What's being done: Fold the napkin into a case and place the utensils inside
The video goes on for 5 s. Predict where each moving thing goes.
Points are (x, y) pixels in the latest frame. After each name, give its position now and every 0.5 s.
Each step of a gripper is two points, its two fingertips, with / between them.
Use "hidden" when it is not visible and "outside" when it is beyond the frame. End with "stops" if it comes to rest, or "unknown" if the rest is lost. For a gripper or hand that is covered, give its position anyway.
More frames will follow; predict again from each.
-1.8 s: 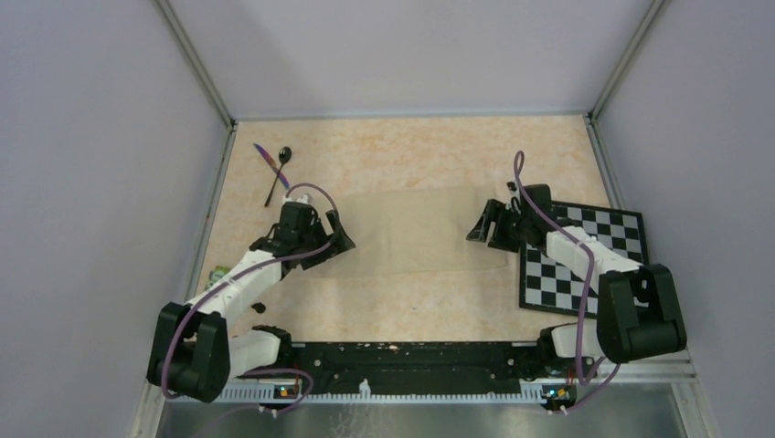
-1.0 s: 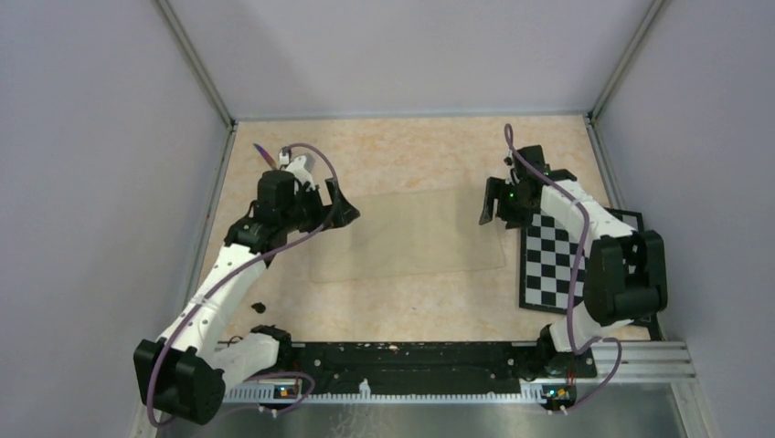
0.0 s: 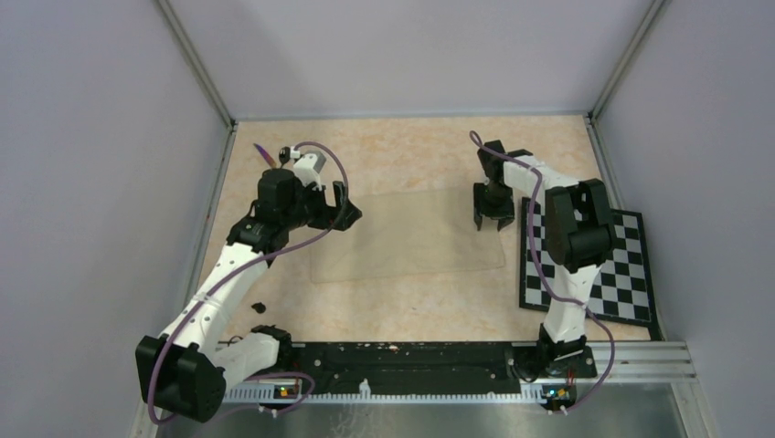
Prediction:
beige cloth napkin: (404, 233) (408, 233) (422, 231) (440, 231) (423, 233) (410, 233) (405, 233) stops
robot's left gripper: (332, 209)/(360, 213) (331, 209)/(359, 213) (331, 210)/(359, 214) (332, 213)/(360, 216) (333, 213)/(361, 217) (325, 213)/(354, 213) (327, 265)/(351, 251) (321, 256)/(345, 242) stops
robot's right gripper: (480, 229)/(497, 229) (485, 228)/(486, 228) (500, 216)/(500, 216) (519, 211)/(519, 211) (453, 209)/(453, 209) (406, 222)/(406, 222) (392, 232)/(392, 232) (387, 236)/(387, 236) (382, 237)/(382, 237) (379, 235)/(379, 235) (366, 228)/(380, 230)

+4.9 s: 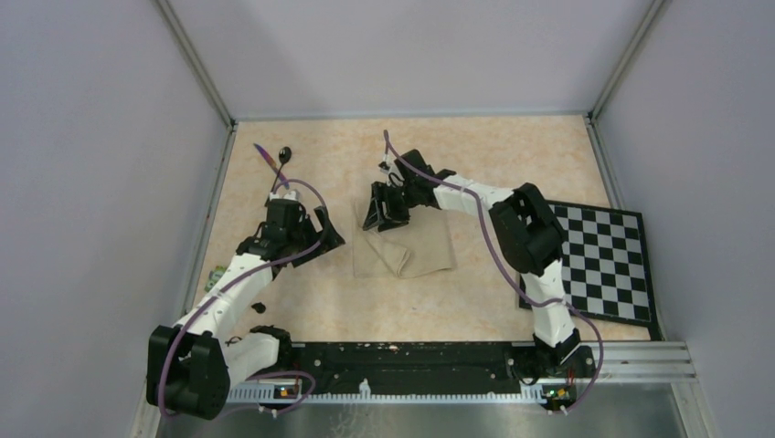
beige cloth napkin: (402, 235) (402, 235) (402, 236) (402, 237) (406, 235) (415, 228) (415, 229) (426, 242) stops
robot's left gripper: (316, 254)/(342, 241) (317, 252)/(344, 240) (331, 250)/(356, 239) (322, 246)/(349, 235) (354, 242)/(376, 234) (359, 206)/(385, 199) (365, 212)/(388, 209) (371, 269)/(395, 262) (375, 274)/(387, 270) (379, 281)/(386, 279) (383, 282)/(386, 281)
robot's right gripper: (365, 228)/(378, 230) (375, 221)/(389, 224) (394, 251)/(407, 254) (353, 257)/(363, 259) (424, 266)/(427, 266) (434, 207)/(445, 206) (441, 252)/(453, 252) (461, 257)/(476, 259) (469, 274)/(482, 280) stops

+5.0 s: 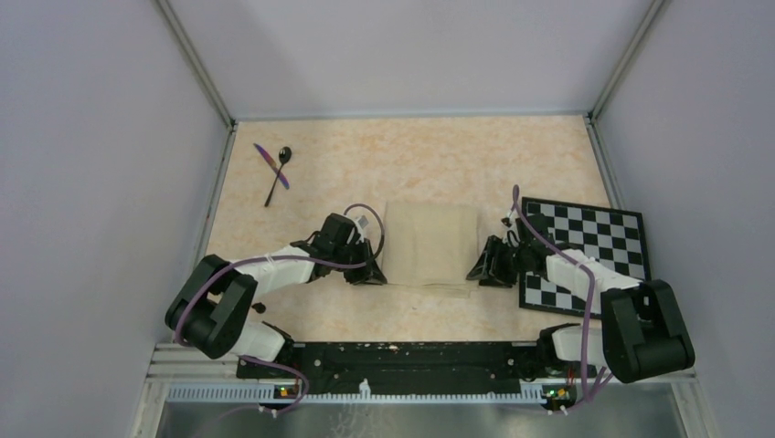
robot's left gripper: (384, 281)/(386, 281) (383, 282)/(384, 282) (383, 279)/(383, 279) (377, 281)/(377, 281) (375, 281)/(375, 281) (375, 280)/(375, 280) (375, 291)/(375, 291) (363, 289)/(373, 287) (375, 286)/(380, 285) (376, 285)/(380, 284) (378, 295)/(378, 295)
robot's right gripper: (469, 277)/(480, 282) (469, 282)/(475, 285) (474, 284)/(474, 284) (469, 285)/(469, 286) (468, 286)/(468, 287) (468, 287)/(469, 288) (469, 293)/(469, 293) (467, 284)/(477, 289) (458, 285)/(464, 288) (439, 256)/(448, 260) (378, 252)/(379, 252)

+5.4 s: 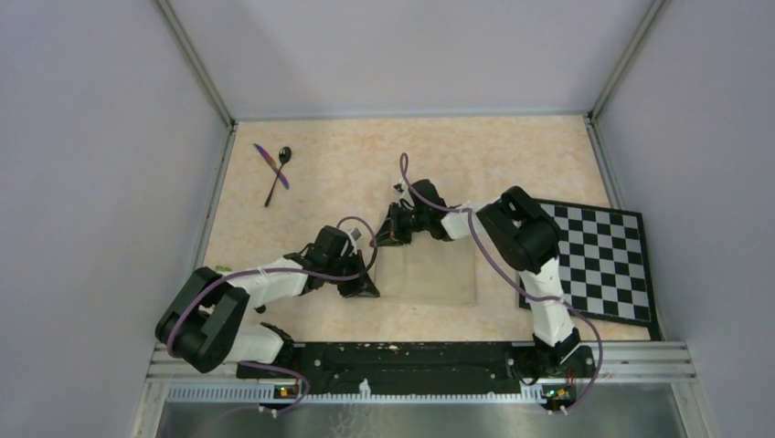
robot's left gripper: (379, 294)/(379, 294) (378, 294)/(378, 294) (388, 255)/(394, 253) (401, 217)/(402, 216) (396, 217)/(397, 217) (383, 219)/(403, 213) (359, 267)/(383, 263) (368, 285)/(389, 285) stops
robot's right gripper: (372, 244)/(372, 244) (373, 214)/(374, 214) (407, 198)/(411, 199) (440, 214)/(443, 216) (458, 217)/(464, 221) (458, 225)/(469, 228) (465, 260)/(476, 263) (470, 276)/(478, 279) (469, 280)/(474, 282) (465, 279)/(469, 280) (466, 289)/(469, 290)

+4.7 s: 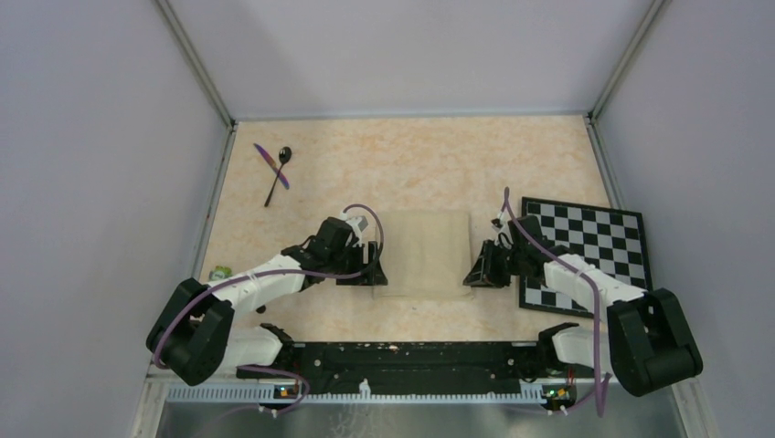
robot's left gripper: (365, 282)/(387, 282) (366, 281)/(383, 281) (370, 290)/(375, 290) (373, 292)/(377, 292) (374, 293)/(378, 293) (373, 293)/(377, 293) (373, 294)/(377, 294) (368, 296)/(374, 295) (380, 277)/(383, 277) stops
robot's right gripper: (464, 282)/(468, 283) (466, 288)/(466, 289) (428, 259)/(428, 260) (394, 225)/(394, 225) (384, 220)/(384, 220) (381, 215)/(381, 215) (381, 219)/(381, 219) (378, 213)/(383, 215) (394, 235)/(402, 237) (404, 250)/(411, 253) (430, 223)/(436, 228)

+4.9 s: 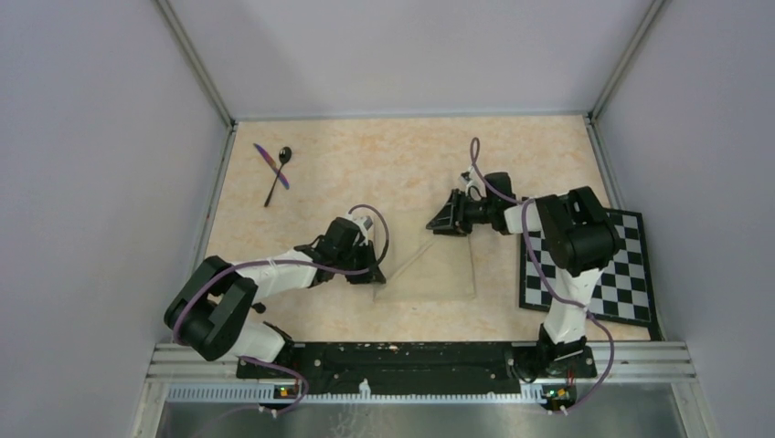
robot's left gripper: (383, 281)/(384, 281) (383, 281)/(384, 281) (377, 266)/(390, 265) (368, 224)/(387, 223) (373, 224)/(382, 224) (376, 229)/(376, 229) (359, 226)/(373, 224) (311, 220)/(331, 211) (315, 227)/(334, 217) stops
robot's right gripper: (427, 226)/(433, 231) (445, 202)/(450, 207) (448, 193)/(458, 196) (454, 282)/(455, 282) (456, 277)/(457, 277) (456, 265)/(456, 265) (436, 255)/(454, 249) (392, 279)/(398, 276) (392, 290)/(400, 284) (392, 293)/(402, 283) (397, 285)/(397, 285)

